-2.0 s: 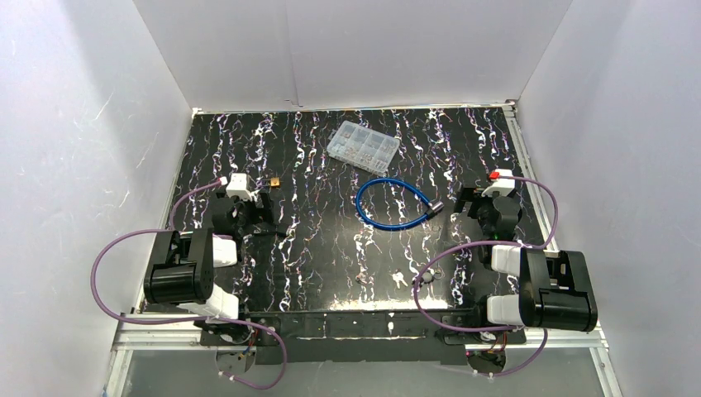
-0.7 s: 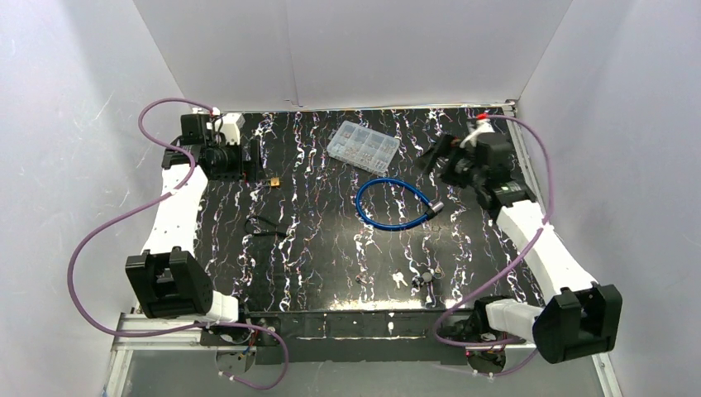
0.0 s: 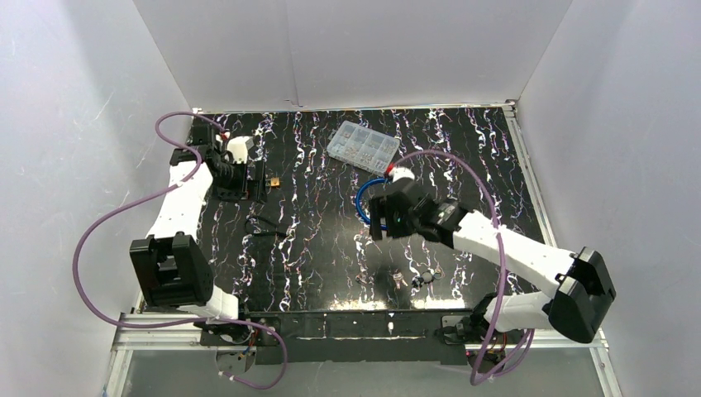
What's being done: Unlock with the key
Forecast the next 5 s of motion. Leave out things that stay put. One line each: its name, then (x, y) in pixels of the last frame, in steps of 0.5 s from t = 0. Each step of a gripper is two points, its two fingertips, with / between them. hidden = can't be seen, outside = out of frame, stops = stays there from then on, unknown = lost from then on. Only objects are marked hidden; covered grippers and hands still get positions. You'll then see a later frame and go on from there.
small metal key: (359, 280) hidden hidden hidden hidden hidden hidden (337, 290) (337, 290) hidden hidden
left gripper: (265, 201)/(264, 167) (263, 214)/(264, 177) (263, 217)/(264, 180) (263, 218)/(264, 182) (263, 218)/(264, 182) (264, 220)/(265, 184) (277, 231)/(274, 195) (296, 260)/(291, 225) (303, 268)/(292, 237) (303, 262)/(291, 235) (301, 257)/(291, 234)
right gripper: (373, 239)/(371, 212) (363, 291)/(352, 271) (358, 293)/(348, 276) (353, 292)/(346, 277) (355, 286)/(349, 279) (354, 282)/(352, 279) (357, 277)/(355, 274) (359, 278)/(353, 272) (353, 291)/(342, 276) (338, 294)/(327, 277) (335, 292)/(326, 280)

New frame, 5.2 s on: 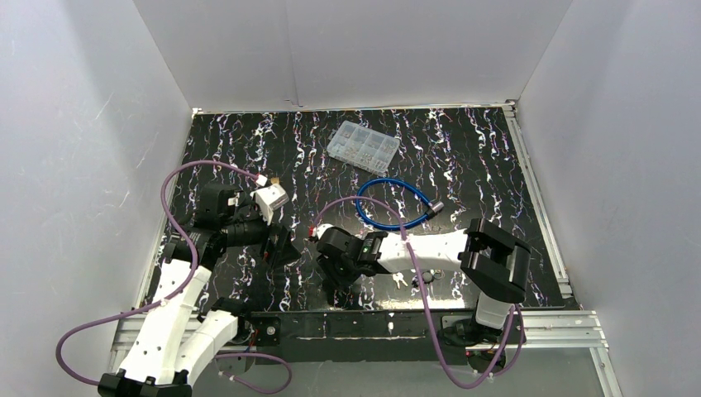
left gripper: (300, 256)/(290, 234) (300, 256)/(290, 234) (300, 256)/(290, 234) (304, 260)/(295, 234) (308, 262)/(306, 232) (309, 260)/(310, 234) (308, 259)/(309, 241) stops
right gripper: (335, 291)/(328, 281) (335, 288)/(331, 282) (337, 282)/(334, 279) (332, 261)/(330, 257) (320, 242)/(320, 239) (314, 238)/(314, 234) (310, 237)/(310, 234) (306, 237)/(306, 234) (308, 238)/(308, 235) (314, 240)/(314, 237) (316, 244)/(318, 238)

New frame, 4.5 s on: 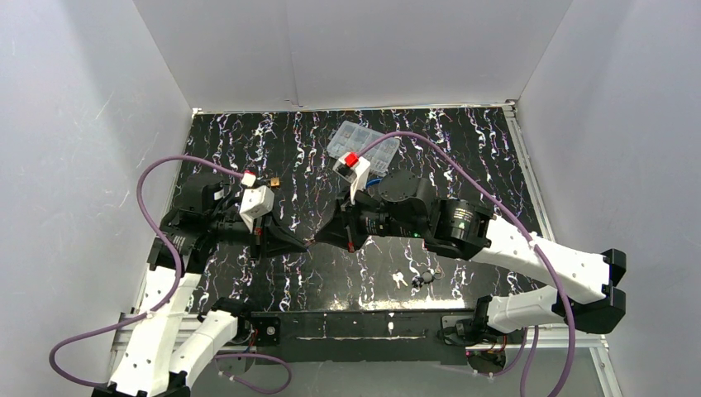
small metal key: (310, 241) (311, 243) (312, 244) (312, 246) (312, 246) (312, 246) (313, 244) (315, 232) (308, 220) (309, 222) (313, 226)
left gripper: (307, 249)/(307, 245) (306, 249)/(306, 245) (306, 250)/(306, 246) (306, 250)/(306, 247) (306, 250)/(306, 247) (306, 250)/(306, 247) (306, 255)/(305, 229) (303, 260)/(299, 221) (308, 241)/(305, 218) (309, 235)/(308, 219) (310, 232)/(311, 221)
right gripper: (314, 240)/(314, 237) (316, 244)/(318, 238) (317, 249)/(321, 239) (318, 253)/(324, 241) (314, 260)/(321, 242) (317, 258)/(319, 248) (317, 256)/(318, 250) (317, 237)/(317, 233) (310, 220)/(310, 217) (310, 226)/(310, 222) (311, 236)/(312, 232)

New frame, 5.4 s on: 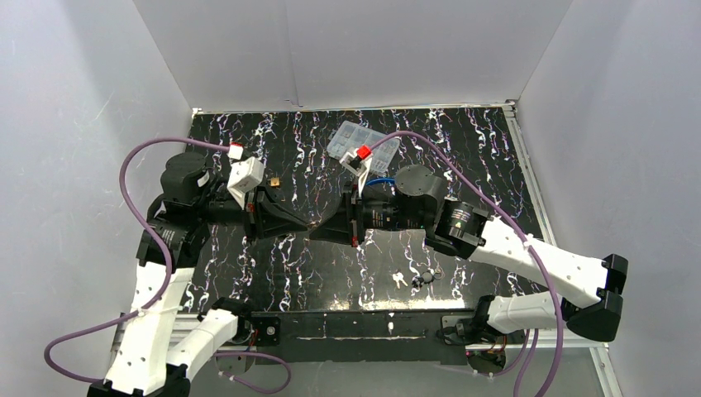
left gripper: (309, 228)/(309, 225) (307, 229)/(307, 225) (305, 234)/(305, 231) (305, 235)/(305, 232) (306, 233)/(306, 230) (304, 232)/(304, 229) (303, 232)/(303, 229) (305, 235)/(305, 230) (306, 239)/(308, 229) (302, 250)/(303, 219) (303, 243)/(305, 220)
right gripper: (309, 238)/(311, 232) (316, 247)/(322, 226) (317, 223)/(324, 195) (309, 239)/(313, 219) (310, 233)/(312, 221) (309, 231)/(310, 221) (303, 234)/(304, 228) (306, 235)/(307, 231) (310, 238)/(311, 234) (323, 238)/(323, 234) (319, 242)/(319, 238)

